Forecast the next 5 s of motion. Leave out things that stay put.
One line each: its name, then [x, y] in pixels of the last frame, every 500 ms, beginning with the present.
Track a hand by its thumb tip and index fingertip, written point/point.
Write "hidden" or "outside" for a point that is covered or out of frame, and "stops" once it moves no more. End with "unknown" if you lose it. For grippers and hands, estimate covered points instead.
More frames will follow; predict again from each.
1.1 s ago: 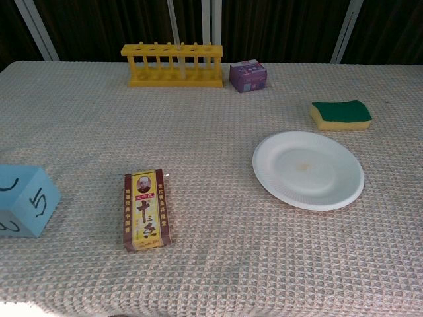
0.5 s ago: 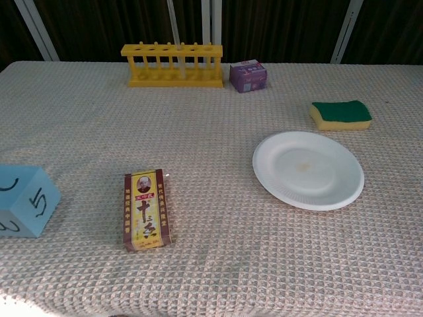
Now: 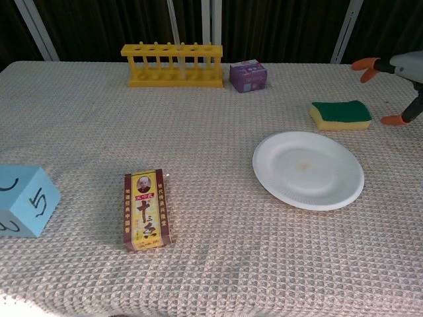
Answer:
green and yellow sponge: [340, 116] [341, 115] [341, 108] [324, 121] [320, 140] [319, 154] [313, 153] [308, 156] [295, 156] [299, 119] [321, 95]
five-fingered robot hand: [382, 120]/[362, 81] [358, 122]/[343, 97] [353, 114]/[339, 100] [336, 117]/[315, 113] [332, 130]/[309, 129] [331, 146]/[308, 143] [326, 145]/[304, 142] [319, 148]/[297, 143] [304, 148]/[283, 143] [309, 115]/[291, 107] [333, 96]/[319, 74]

